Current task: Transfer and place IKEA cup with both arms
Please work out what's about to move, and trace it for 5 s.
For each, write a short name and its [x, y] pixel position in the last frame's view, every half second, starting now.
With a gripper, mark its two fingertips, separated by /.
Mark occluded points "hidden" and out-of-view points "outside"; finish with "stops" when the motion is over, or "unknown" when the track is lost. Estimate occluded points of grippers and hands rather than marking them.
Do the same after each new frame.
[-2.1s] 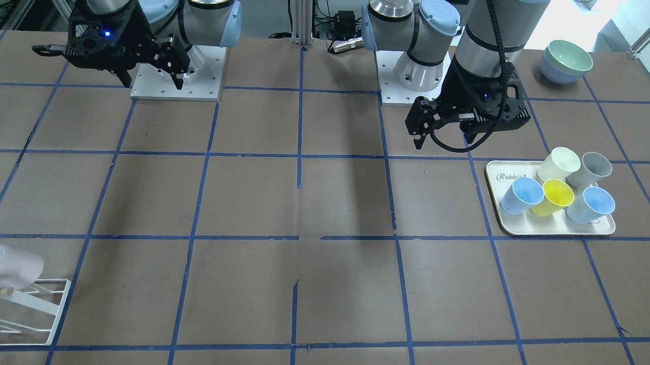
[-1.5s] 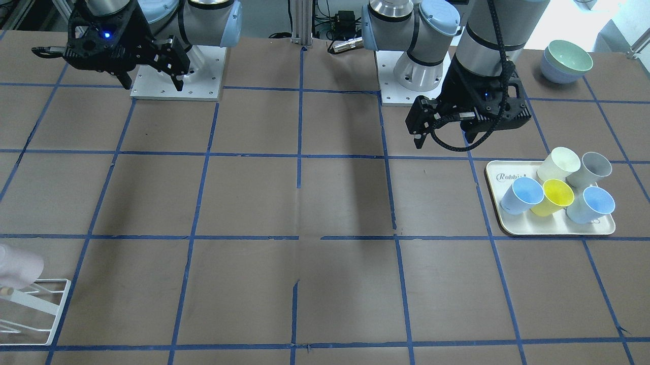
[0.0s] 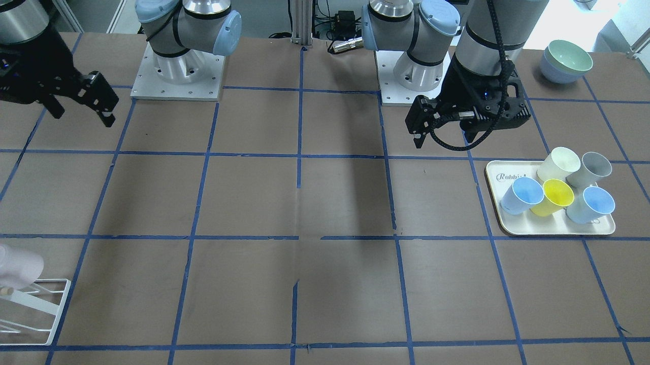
robot's right gripper: [111, 123]/[64, 115] [63, 156]/[10, 153] [29, 191]/outside [13, 218]/outside [19, 230]/outside [28, 244]/outside [32, 249]/outside [27, 260]/outside [31, 257]/outside [26, 257]/outside [23, 259]/outside

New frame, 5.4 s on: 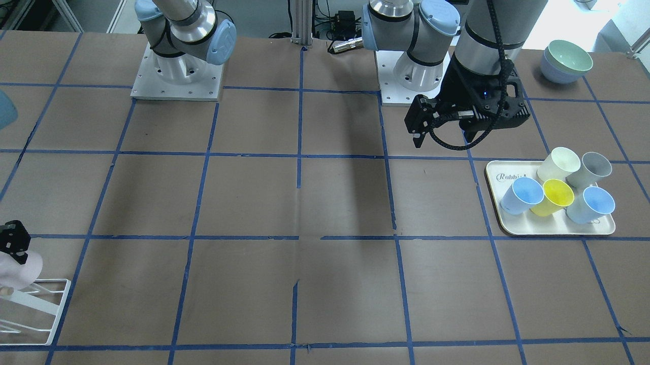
pale pink cup: [16, 268] [12, 265] hidden hidden hidden [47, 195] [157, 160] [267, 126] [320, 107] [327, 100] [331, 96]
robot's left gripper: [464, 140]/[418, 144] [464, 140]/[418, 144] [464, 140]/[418, 144] [464, 140]/[418, 144] [456, 139]/[411, 142] [464, 141]/[423, 143] [476, 144]/[442, 139] [466, 152]/[445, 138] [424, 156]/[414, 135] [390, 133]/[387, 96] [379, 106]/[380, 57]
robot's right gripper: [20, 259]/outside [17, 254]/outside outside outside outside [95, 184]/[55, 193] [208, 167]/[175, 181] [296, 118]/[273, 141] [323, 85]/[314, 111] [321, 93]/[318, 113] [322, 91]/[320, 110]

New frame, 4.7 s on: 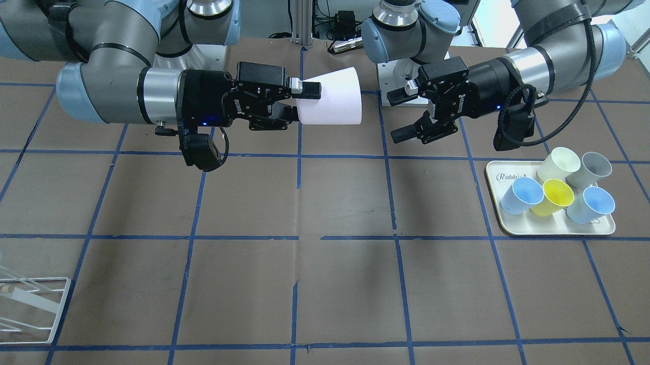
pale pink cup: [330, 97] [332, 94] [335, 91] [336, 89] [337, 89] [340, 93] [346, 106] [380, 132] [437, 144] [491, 148] [525, 153]
robot's left gripper: [388, 121]/[387, 78] [371, 99]/[371, 47] [357, 90]/[356, 38] [343, 84]/[339, 37] [333, 67]/[332, 57] [333, 63]/[333, 61] [336, 67]/[336, 64] [370, 115]/[369, 114] [446, 137]/[445, 137] [500, 135]/[499, 135] [516, 144]/[514, 144]
robot's right gripper: [321, 93]/[319, 112] [323, 89]/[321, 108] [326, 88]/[323, 107] [328, 88]/[325, 106] [328, 89]/[325, 107] [325, 90]/[322, 110] [307, 99]/[307, 120] [267, 129]/[269, 145] [255, 152]/[242, 159] [237, 151]/[208, 149] [183, 124]/[144, 112]

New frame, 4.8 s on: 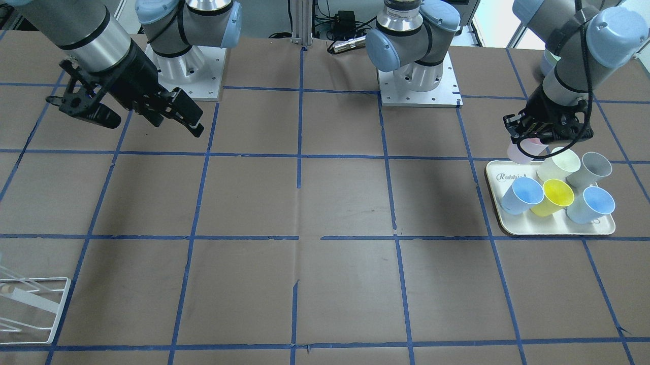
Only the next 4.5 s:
pale pink cup: [526, 150] [522, 159] [519, 165] [516, 168] stops
robot's left gripper: [514, 141]/[512, 141] [513, 149]/[511, 150] [507, 154]/[506, 154] [506, 163]/[505, 163] [512, 166]/[500, 167] [535, 162]/[501, 165] [531, 149]/[490, 154] [484, 144]/[438, 146] [457, 143]/[411, 144] [453, 146]/[406, 146]
robot's right gripper: [200, 133]/[164, 124] [178, 112]/[135, 99] [185, 114]/[140, 104] [183, 116]/[138, 106] [181, 114]/[136, 105] stops

